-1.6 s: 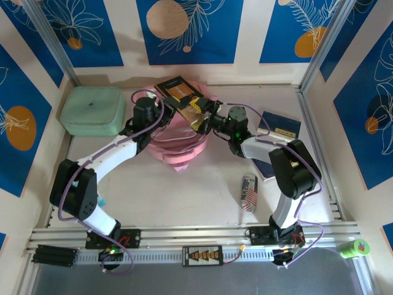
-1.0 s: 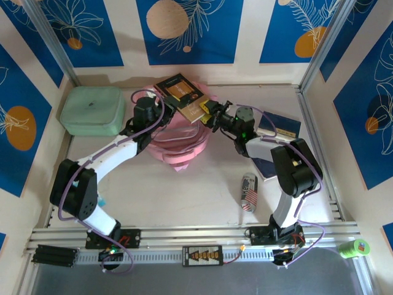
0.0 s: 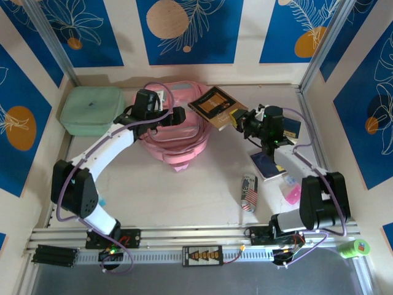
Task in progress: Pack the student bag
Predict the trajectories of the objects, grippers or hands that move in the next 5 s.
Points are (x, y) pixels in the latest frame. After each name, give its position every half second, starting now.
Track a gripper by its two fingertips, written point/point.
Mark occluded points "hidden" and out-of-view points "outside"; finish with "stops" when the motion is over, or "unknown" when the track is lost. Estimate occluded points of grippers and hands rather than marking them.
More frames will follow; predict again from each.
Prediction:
pink backpack: (174, 122) (174, 122) (174, 122) (174, 122) (176, 122) (177, 122) (179, 122) (182, 123) stops
black and brown book: (218, 108) (226, 113) (231, 116) (231, 116) (234, 119) (237, 123) (239, 127) (207, 126) (186, 112) (179, 111) (178, 119)
robot's left gripper: (163, 117)/(182, 115) (169, 126)/(180, 136) (173, 135)/(178, 142) (174, 137)/(177, 142) (174, 136)/(177, 142) (179, 128)/(179, 128) (179, 108)/(179, 108) (183, 101)/(183, 101) stops
robot's right gripper: (231, 114)/(231, 116) (240, 119)/(241, 121) (242, 121)/(243, 124) (242, 121)/(243, 124) (243, 121)/(244, 123) (254, 123)/(254, 125) (249, 132)/(250, 134) (218, 129)/(219, 131) (198, 115)/(199, 117) (191, 116)/(192, 118) (195, 119)/(200, 127)

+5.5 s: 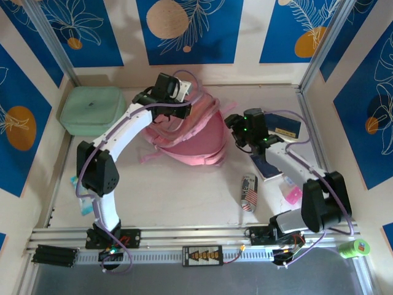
pink backpack: (182, 125) (183, 124) (183, 124) (183, 124) (183, 124) (185, 120) (190, 118) (189, 120) (185, 121) stops
navy book with yellow label: (273, 162) (273, 162) (273, 162) (273, 162) (273, 162) (273, 162) (273, 162) (273, 162) (273, 162) (269, 159) (261, 155)
robot's left gripper: (190, 110)/(190, 110) (175, 126)/(189, 127) (139, 146)/(151, 137) (146, 142)/(152, 136) (150, 138)/(151, 137) (152, 137)/(152, 137) (165, 142)/(166, 142) (159, 141)/(159, 141) (145, 139)/(157, 133) (172, 129)/(188, 127) (210, 137)/(226, 139)
robot's right gripper: (228, 121)/(235, 132) (229, 128)/(239, 139) (220, 133)/(232, 143) (218, 136)/(229, 145) (214, 144)/(221, 150) (216, 134)/(221, 139) (229, 123)/(235, 128) (232, 130)/(240, 135) (259, 141)/(267, 149) (255, 143)/(263, 150) (255, 144)/(263, 152)

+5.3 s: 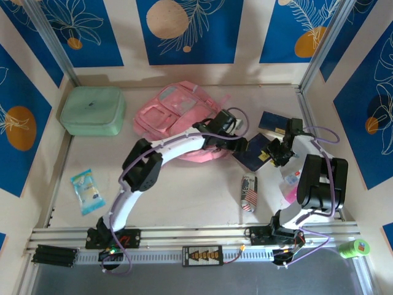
navy book with yellow label: (257, 152) (257, 152) (257, 152) (256, 151) (256, 151) (257, 131) (217, 118) (208, 119) (199, 116) (187, 105) (176, 94)
robot's left gripper: (233, 145)/(244, 147) (240, 154)/(246, 155) (240, 156)/(242, 156) (240, 156)/(242, 157) (239, 155)/(245, 156) (209, 119)/(219, 116) (189, 123)/(200, 116) (195, 117)/(201, 111) (195, 116)/(196, 115) (172, 104)/(173, 104) (168, 93)/(168, 92)
robot's right gripper: (264, 154)/(271, 161) (264, 158)/(269, 165) (262, 154)/(267, 159) (264, 154)/(267, 156) (266, 153)/(266, 154) (267, 129)/(267, 129) (230, 117)/(230, 117) (218, 119)/(218, 119) (219, 119)/(221, 121) (202, 121)/(210, 133) (185, 112)/(188, 127)

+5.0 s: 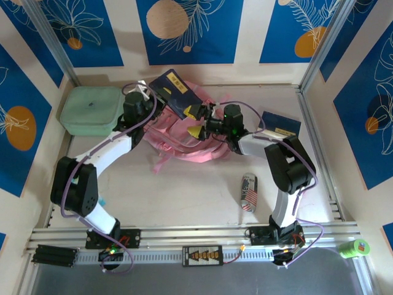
navy book with yellow label: (176, 94) (175, 97) (175, 97) (194, 102) (225, 108) (250, 114) (255, 119) (258, 119) (255, 120) (220, 130) (195, 115)
robot's left gripper: (168, 93)/(168, 92) (168, 96)/(168, 95) (167, 96)/(168, 95) (163, 105)/(168, 98) (170, 117)/(189, 115) (199, 126)/(215, 134) (200, 130)/(208, 135) (205, 130)/(205, 130) (195, 109)/(195, 109) (192, 103)/(192, 103) (188, 101)/(188, 101)
robot's right gripper: (185, 112)/(188, 127) (186, 103)/(185, 115) (187, 104)/(186, 110) (191, 111)/(191, 112) (227, 113)/(227, 114) (259, 123)/(259, 124) (261, 127)/(262, 128) (262, 127)/(263, 128) (266, 127)/(267, 128) (229, 134)/(230, 136) (203, 124)/(203, 125)

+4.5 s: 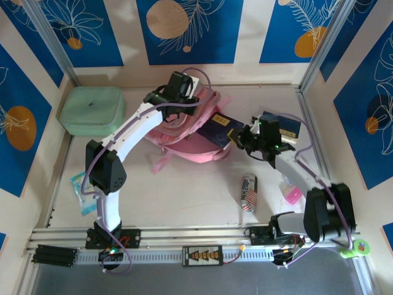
pink backpack: (185, 123) (185, 123) (185, 122) (182, 123) (174, 126) (173, 127) stops
navy book with yellow label: (220, 130) (195, 115) (183, 112) (181, 112) hidden hidden hidden hidden hidden hidden hidden
teal-blue book with yellow label: (279, 127) (279, 127) (279, 127) (279, 127) (279, 127) (278, 126) (277, 126) (268, 131) (254, 141) (253, 146) (253, 146)
robot's left gripper: (192, 103)/(192, 103) (188, 101)/(188, 101) (187, 100)/(187, 100) (186, 101)/(186, 101) (180, 119)/(180, 119) (168, 121)/(185, 126) (162, 120)/(182, 124) (164, 120)/(183, 124) (169, 120)/(187, 124) (195, 123)/(212, 128) (215, 132)/(230, 138)
robot's right gripper: (230, 134)/(231, 136) (203, 124)/(204, 125) (188, 118)/(189, 119) (191, 122)/(197, 132) (234, 121)/(241, 132) (258, 109)/(267, 122) (257, 110)/(267, 122) (247, 119)/(258, 130) (233, 146)/(245, 154) (256, 145)/(266, 154) (259, 154)/(266, 161)

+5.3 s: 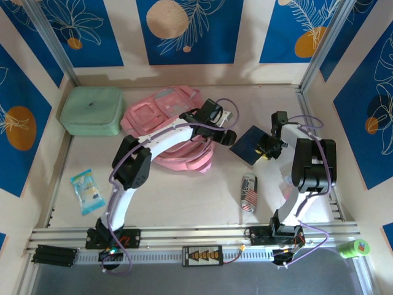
teal-blue book with yellow label: (252, 145) (249, 144) (247, 144) (245, 144) (243, 143) (243, 143) (243, 143) (238, 131) (228, 121) (203, 121) (201, 119)
robot's left gripper: (219, 135)/(233, 141) (223, 139)/(235, 144) (227, 146)/(237, 151) (227, 146)/(237, 152) (229, 146)/(237, 152) (229, 146)/(237, 152) (226, 144)/(236, 151) (218, 119)/(232, 122) (189, 121)/(202, 116) (192, 121)/(201, 113) (197, 116)/(200, 113)
robot's right gripper: (260, 153)/(264, 156) (258, 150)/(262, 152) (256, 150)/(260, 152) (254, 150)/(260, 154) (253, 147)/(258, 150) (253, 147)/(254, 148) (256, 148)/(256, 148) (261, 130)/(261, 130) (236, 119)/(237, 119) (216, 120)/(216, 121) (216, 120)/(216, 120)

